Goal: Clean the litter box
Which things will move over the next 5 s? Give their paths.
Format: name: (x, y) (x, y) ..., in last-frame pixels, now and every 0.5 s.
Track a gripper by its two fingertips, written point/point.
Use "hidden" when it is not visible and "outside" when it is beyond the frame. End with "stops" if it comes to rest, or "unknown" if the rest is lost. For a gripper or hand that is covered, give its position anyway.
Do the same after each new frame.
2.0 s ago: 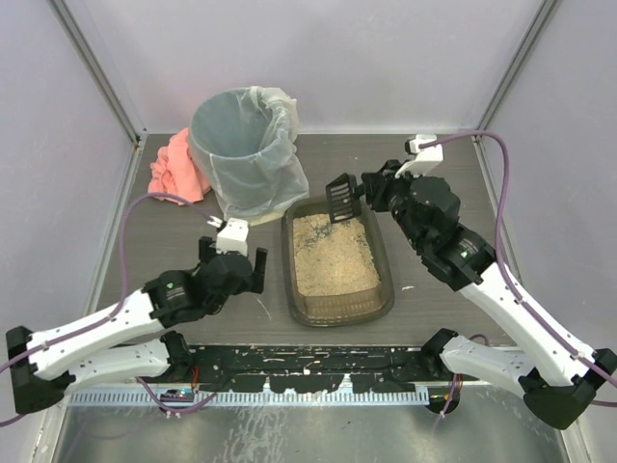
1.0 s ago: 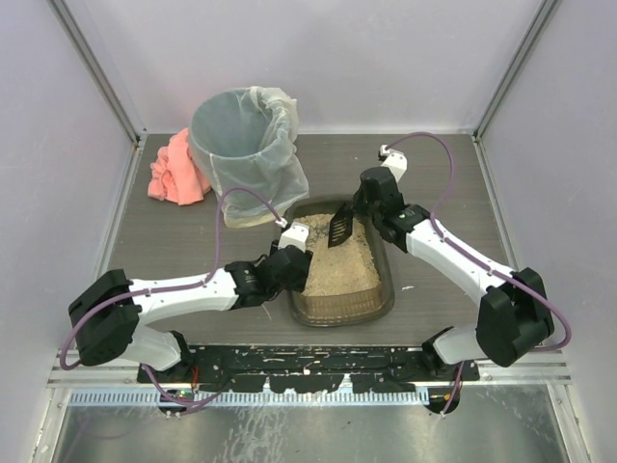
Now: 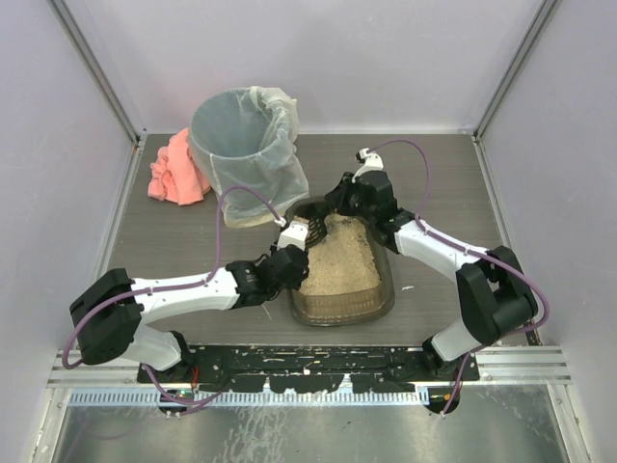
black slotted litter scoop: (317, 222) (320, 226) (325, 238) (335, 235) (347, 231) (355, 233) (357, 231) (348, 236) stops
cluster of beige clumps: hidden hidden hidden (316, 240) (328, 234) (336, 233) (344, 233) (339, 239) (335, 243) (338, 243) (340, 243)
robot's left gripper: (290, 267)/(300, 270) (290, 267)/(300, 270) (282, 261)/(300, 267) (271, 258)/(292, 265) (225, 257)/(250, 263) (213, 263)/(238, 268) (214, 264)/(238, 269) (216, 266)/(240, 270) (218, 266)/(242, 271) (219, 267)/(243, 271) (223, 267)/(247, 272)
robot's right gripper: (326, 198)/(331, 198) (332, 206)/(336, 207) (342, 217)/(346, 219) (353, 217)/(357, 219) (381, 211)/(384, 214) (392, 227)/(393, 230) (396, 224)/(396, 227) (391, 224)/(391, 227) stops

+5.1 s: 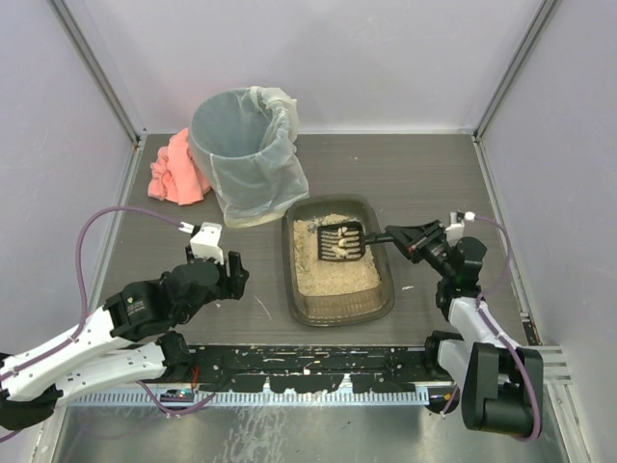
black slotted litter scoop: (348, 240) (353, 238) (358, 235) (351, 241) (354, 231) (335, 200) (304, 139) (276, 101) (257, 112) (239, 128) (254, 111)
cluster of beige clumps: (341, 243) (346, 240) (350, 238) (342, 245) (343, 233) (324, 203) (294, 142) (266, 108) (254, 116) hidden hidden
robot's left gripper: (224, 267)/(247, 272) (227, 269)/(249, 273) (229, 268)/(252, 272) (231, 267)/(254, 271) (228, 266)/(254, 270) (213, 271)/(244, 276) (199, 276)/(230, 278) (190, 274)/(221, 275) stops
robot's right gripper: (388, 227)/(388, 230) (400, 225)/(400, 228) (392, 227)/(392, 230) (398, 227)/(398, 230) (383, 228)/(384, 231) (383, 193)/(384, 196) (348, 120)/(349, 123) (312, 78)/(315, 80) (274, 86)/(278, 86) (232, 100)/(237, 96) (244, 93)/(250, 89)

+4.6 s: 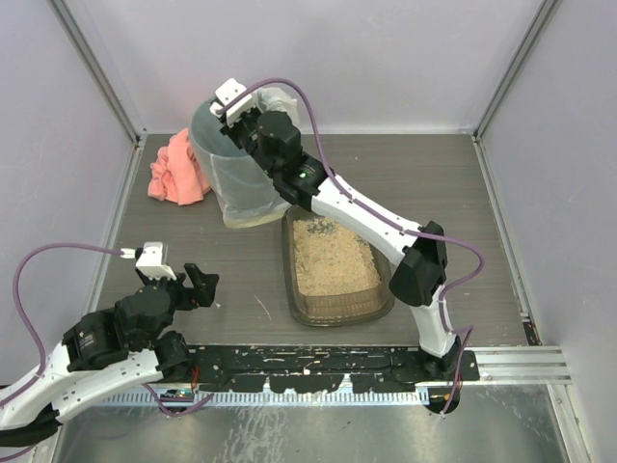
black slotted litter scoop: (234, 132) (262, 102) (342, 192) (348, 237) (345, 245) (346, 249) (338, 252) (329, 254) (321, 256) (323, 262) (324, 261)
robot's left gripper: (187, 274)/(217, 274) (188, 275)/(222, 275) (216, 271)/(247, 276) (260, 272)/(283, 277) (290, 269)/(304, 273) (292, 273)/(300, 275) (293, 273)/(300, 275) (293, 273)/(300, 275) (290, 273)/(301, 276) (272, 263)/(296, 270) (253, 261)/(279, 267)
robot's right gripper: (227, 108)/(232, 103) (272, 86)/(278, 82) (363, 177)/(369, 176) (361, 214)/(366, 214) (360, 220)/(365, 220) (359, 224)/(364, 224) (345, 225)/(350, 225) (329, 230)/(334, 231) (338, 236)/(342, 238) (343, 244)/(346, 246) (351, 244)/(354, 247)

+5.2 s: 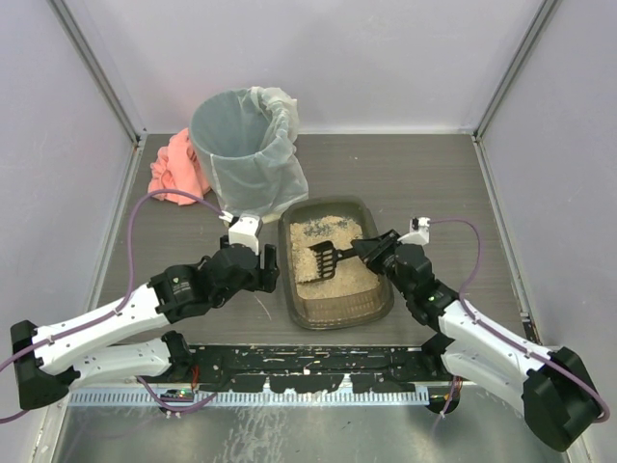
black slotted litter scoop: (325, 260) (337, 250) (347, 240) (352, 237) (350, 239) (348, 241) (347, 238) (346, 228) (342, 193) (290, 117) (261, 99)
robot's left gripper: (251, 263)/(278, 269) (251, 263)/(277, 269) (249, 263)/(275, 269) (247, 263)/(273, 270) (244, 264)/(270, 270) (246, 265)/(271, 271) (243, 264)/(269, 271) (232, 268)/(258, 274) (223, 274)/(249, 280) (218, 275)/(245, 280) (215, 277)/(242, 283)
robot's right gripper: (354, 242)/(356, 244) (368, 236)/(371, 238) (388, 224)/(389, 227) (389, 225)/(389, 228) (389, 228)/(389, 231) (390, 228)/(389, 231) (389, 226)/(389, 229) (388, 214)/(388, 216) (386, 184)/(386, 187) (335, 103)/(336, 107) (286, 72)/(289, 73)

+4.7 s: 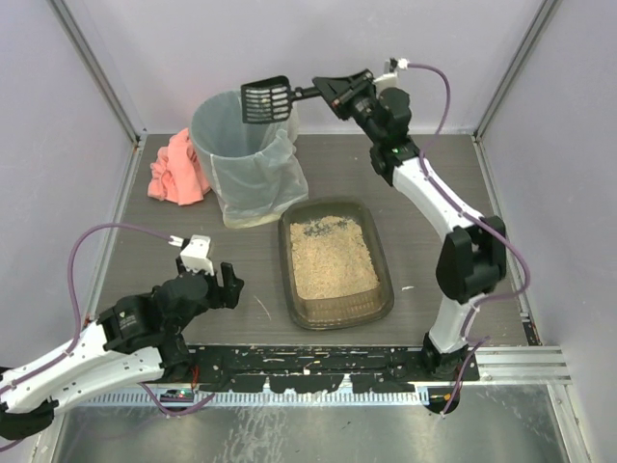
black slotted litter scoop: (273, 98) (254, 100) (262, 100) (332, 153) (343, 212) (329, 230) (317, 229) (313, 233) (311, 242) stops
robot's left gripper: (216, 275)/(242, 280) (216, 277)/(242, 283) (218, 278)/(244, 283) (247, 273)/(274, 279) (279, 268)/(298, 273) (288, 270)/(300, 273) (288, 271)/(297, 273) (288, 270)/(296, 272) (279, 271)/(289, 273) (273, 264)/(292, 268) (271, 261)/(289, 264)
robot's right gripper: (316, 81)/(317, 84) (268, 77)/(272, 76) (262, 77)/(268, 74) (372, 131)/(378, 130) (358, 193)/(364, 194) (339, 201)/(344, 201) (329, 206)/(333, 207) (330, 216)/(334, 218) (335, 230)/(337, 233) (335, 235)/(338, 238) (340, 233)/(342, 236)

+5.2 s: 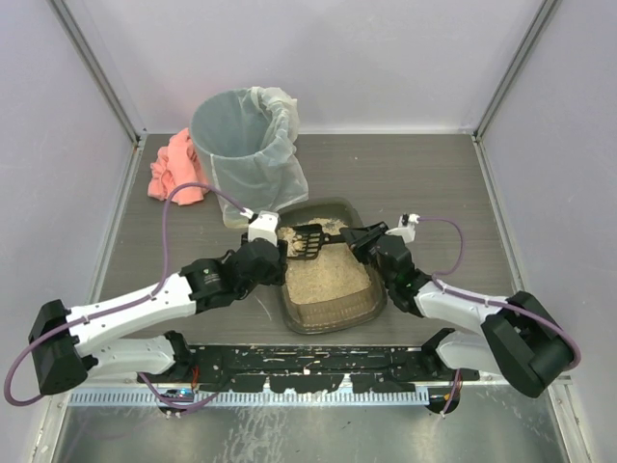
black slotted litter scoop: (310, 241) (324, 236) (337, 238) (336, 244) (336, 245) (339, 243) (338, 239) (332, 234) (318, 186) (288, 111) (261, 102)
small beige clumps: (297, 245) (311, 238) (326, 241) (326, 243) (327, 238) (325, 239) (325, 249) (319, 247) (303, 200) (274, 125) (252, 121)
robot's left gripper: (266, 260)/(285, 263) (235, 250)/(257, 254) (222, 256)/(242, 259) (220, 260)/(240, 264) (218, 263)/(238, 267) (216, 266)/(237, 269) (215, 268)/(234, 270) (211, 269)/(231, 271) stops
robot's right gripper: (342, 229)/(344, 232) (362, 228)/(364, 231) (377, 230)/(378, 233) (379, 234)/(380, 237) (382, 234)/(383, 237) (384, 230)/(384, 233) (385, 226)/(386, 228) (370, 217)/(371, 220) (368, 183)/(369, 186) (332, 98)/(334, 101) (276, 83)/(281, 83)

